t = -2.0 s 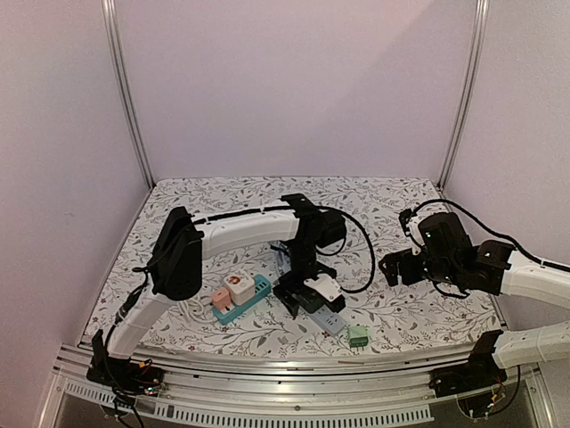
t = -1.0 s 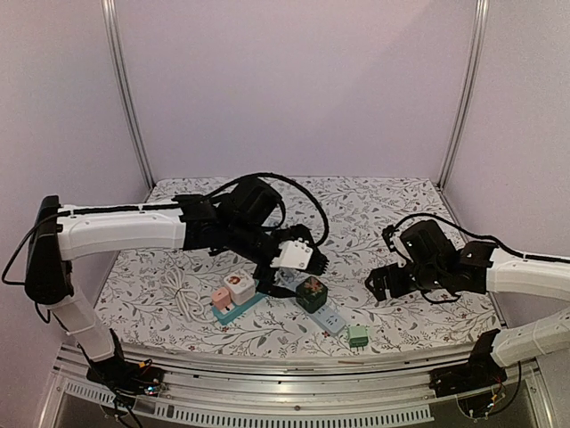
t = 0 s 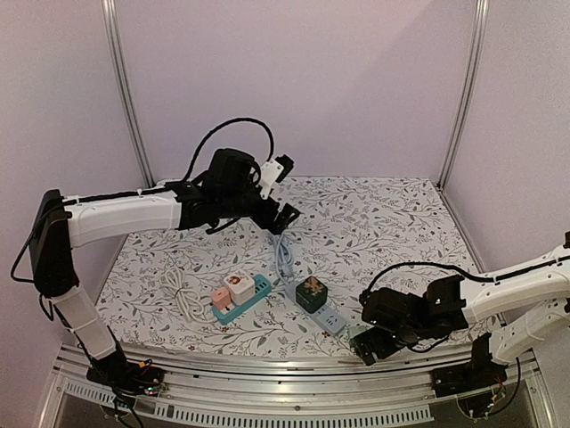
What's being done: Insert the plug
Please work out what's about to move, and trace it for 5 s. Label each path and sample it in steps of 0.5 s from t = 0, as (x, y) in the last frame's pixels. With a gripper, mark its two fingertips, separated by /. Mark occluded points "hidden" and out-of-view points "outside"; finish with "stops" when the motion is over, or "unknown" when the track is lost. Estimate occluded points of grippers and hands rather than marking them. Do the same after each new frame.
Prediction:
light green plug adapter: (358, 336) hidden hidden hidden (367, 320) (366, 298) (362, 273) (362, 265) (361, 263) stops
robot's left gripper: (271, 192)/(297, 214) (270, 190)/(297, 211) (269, 190)/(296, 211) (269, 191)/(296, 212) (274, 192)/(300, 211) (294, 193)/(310, 203) (316, 222)/(327, 228) (340, 239)/(348, 243) (348, 249)/(354, 253) (355, 252)/(360, 256) (354, 260)/(359, 263)
robot's right gripper: (356, 350)/(389, 333) (340, 345)/(364, 335) (345, 345)/(368, 336) (352, 344)/(367, 338) (362, 340)/(376, 333) (359, 305)/(374, 298) (355, 280)/(371, 271) (356, 274)/(371, 261) stops

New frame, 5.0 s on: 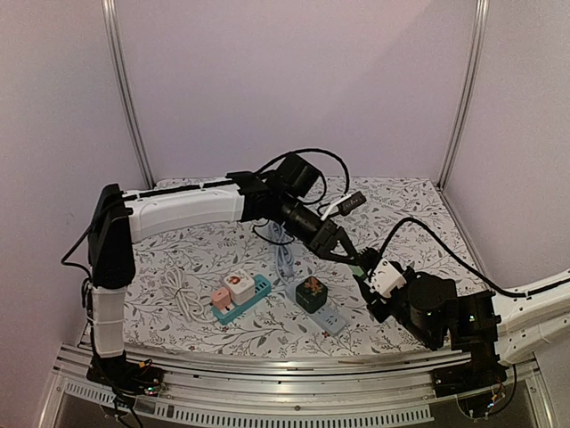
light green plug adapter: (358, 267) (358, 267) (358, 267) (354, 246) (348, 220) (342, 242) (330, 272) (325, 304) (327, 314) (329, 316) (331, 318)
robot's left gripper: (353, 260)/(359, 263) (358, 265)/(363, 267) (362, 266)/(365, 268) (362, 265)/(365, 267) (347, 221)/(349, 223) (337, 227)/(336, 235) (333, 266)/(325, 275) (330, 306)/(321, 313) (329, 310)/(321, 317) (332, 313)/(323, 319) (335, 316)/(326, 322)
robot's right gripper: (356, 275)/(370, 261) (356, 274)/(370, 261) (356, 275)/(371, 261) (350, 278)/(387, 247) (386, 250)/(426, 236) (412, 233)/(448, 236) stops

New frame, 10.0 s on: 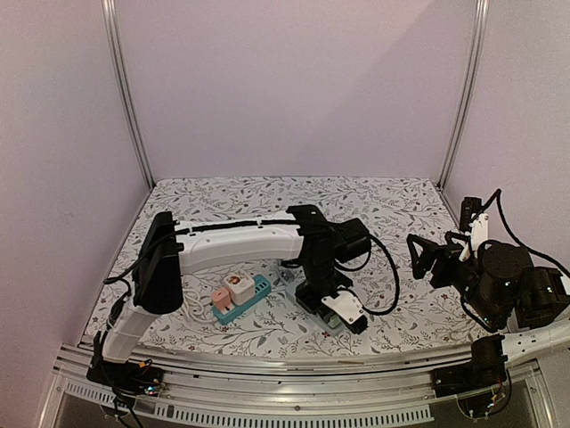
robot's left gripper: (334, 314)/(326, 321) (334, 313)/(325, 320) (333, 313)/(324, 320) (330, 311)/(321, 318) (330, 303)/(322, 311) (329, 308)/(321, 315) (329, 310)/(321, 317) (329, 311)/(321, 319) (329, 311)/(321, 318) (329, 314)/(322, 320) (331, 316)/(323, 322)

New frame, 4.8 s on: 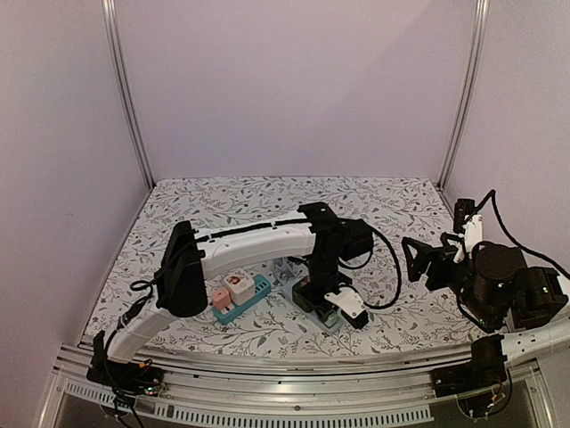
robot's left gripper: (330, 315)/(322, 321) (330, 315)/(322, 322) (343, 296)/(309, 324) (336, 250)/(313, 293) (266, 175)/(287, 215) (164, 195)/(197, 209) (152, 205)/(185, 213) (139, 222)/(170, 225) stops
robot's right gripper: (403, 240)/(440, 236) (403, 240)/(440, 236) (403, 239)/(440, 236) (402, 238)/(440, 235) (387, 200)/(428, 197) (409, 188)/(445, 189) (426, 207)/(461, 206) (430, 223)/(462, 222) (429, 227)/(461, 228) (435, 226)/(465, 228) (431, 223)/(460, 224)

